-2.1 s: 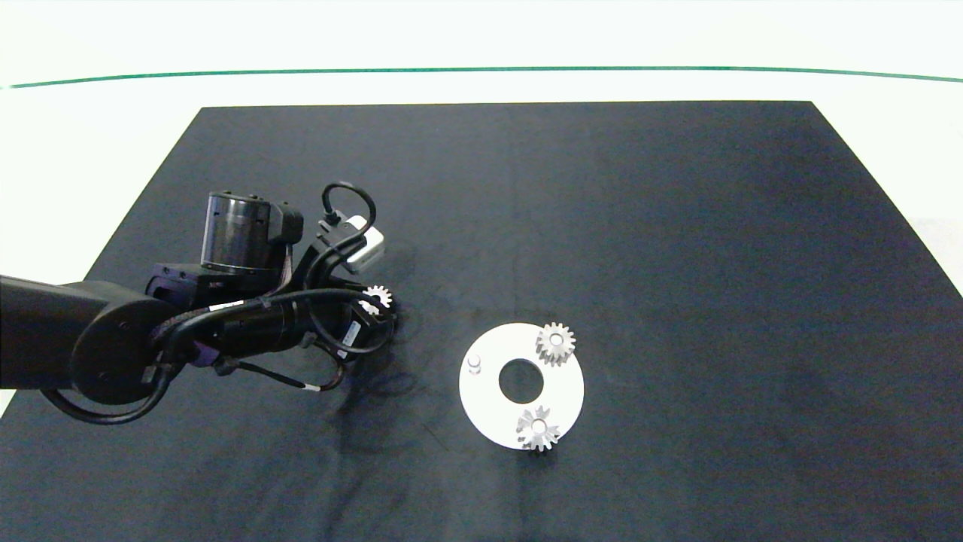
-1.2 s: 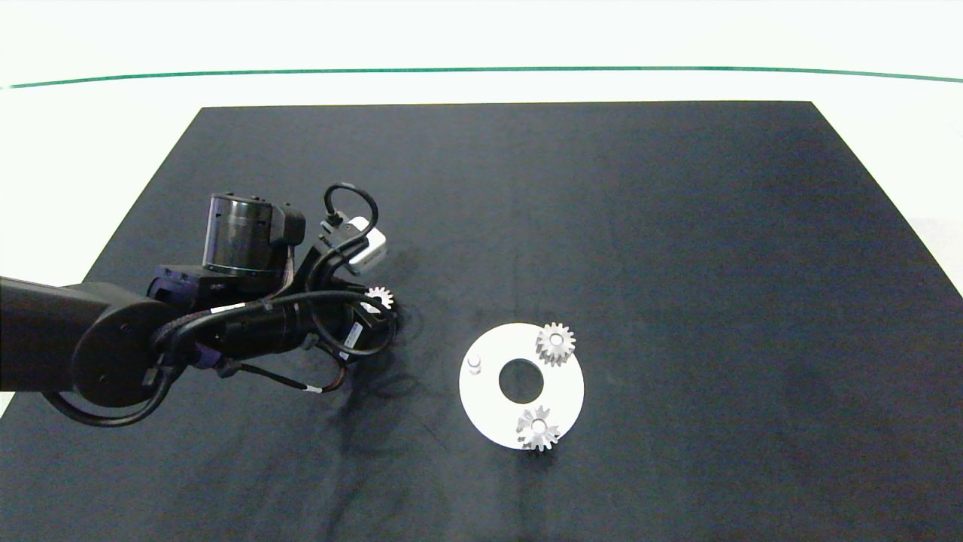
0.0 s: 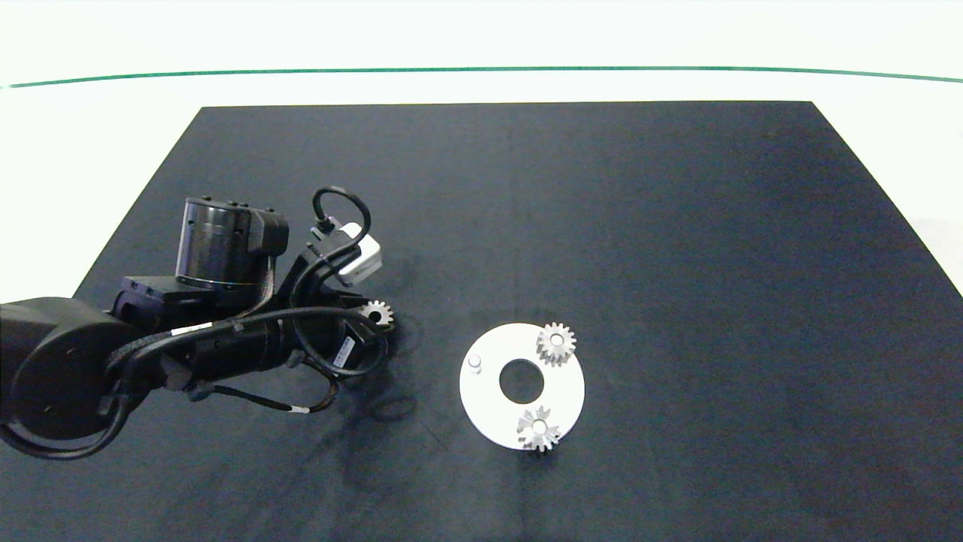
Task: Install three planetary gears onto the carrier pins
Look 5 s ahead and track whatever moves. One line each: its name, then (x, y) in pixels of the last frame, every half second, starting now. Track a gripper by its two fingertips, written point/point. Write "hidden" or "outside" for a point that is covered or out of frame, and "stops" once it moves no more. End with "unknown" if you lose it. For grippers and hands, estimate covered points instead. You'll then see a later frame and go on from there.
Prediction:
robot's left gripper: (374, 315)/(374, 315) (390, 309)/(390, 309) (356, 276)/(413, 335) (360, 283)/(413, 336) (359, 289)/(405, 335) (360, 292)/(397, 329) (367, 296)/(396, 324) (371, 300)/(392, 321) (375, 304)/(389, 318) (376, 309)/(383, 315) (379, 310)/(379, 310)

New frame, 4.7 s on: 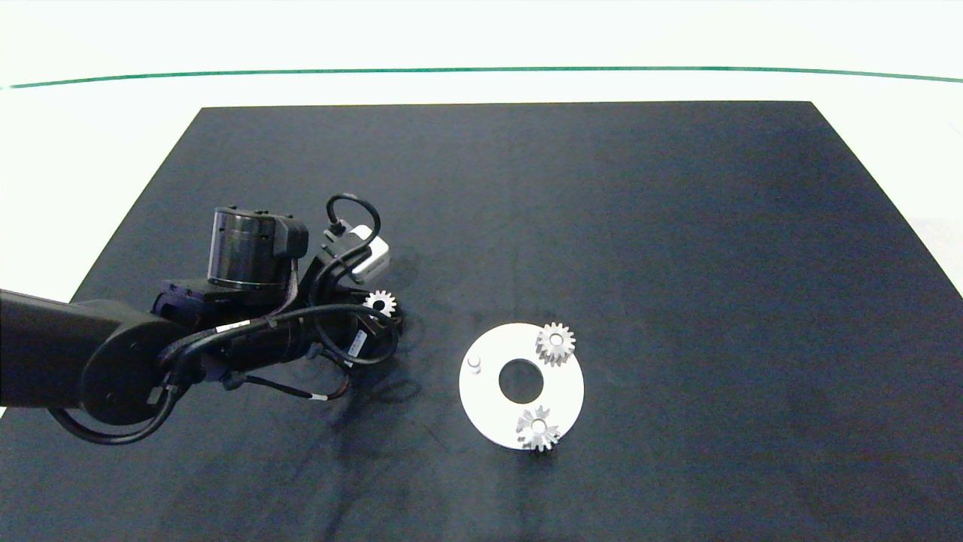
small white gear: (379, 306) (377, 307) (381, 309) (393, 310) (420, 335) (447, 341) (468, 348) (476, 355) stops
robot's left gripper: (378, 308)/(381, 311) (378, 314)/(379, 314) (379, 306)/(379, 307) (396, 305)/(396, 305) (423, 334)/(424, 335) (449, 343)/(449, 343) (472, 344)/(473, 344) (481, 357)/(482, 357) stops

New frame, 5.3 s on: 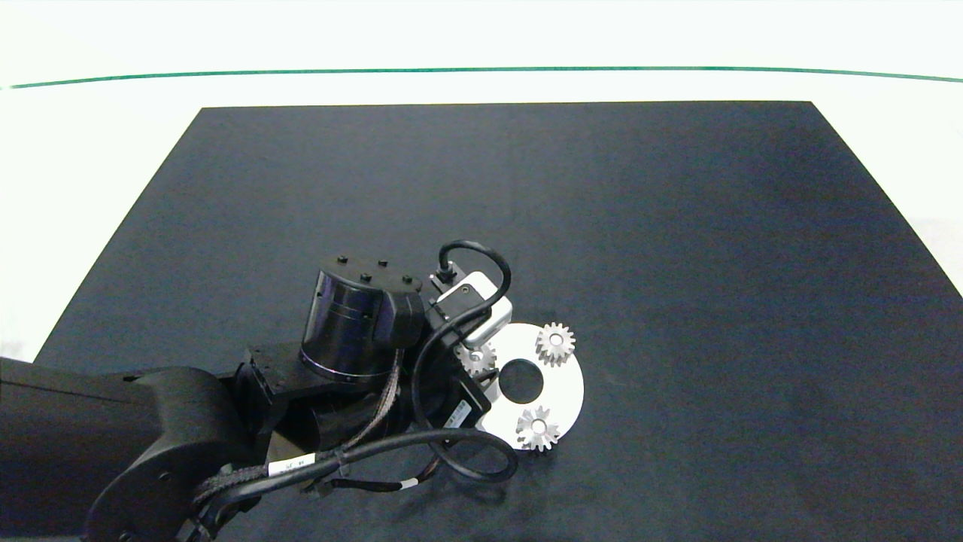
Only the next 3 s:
robot's left gripper: (476, 354)/(477, 354) (474, 356)/(474, 357) (471, 360)/(472, 360) (470, 360)/(470, 361) (471, 360)/(471, 360) (443, 329)/(500, 397) (441, 332)/(497, 400)
robot's right gripper: outside outside outside outside/(747, 265) outside stops

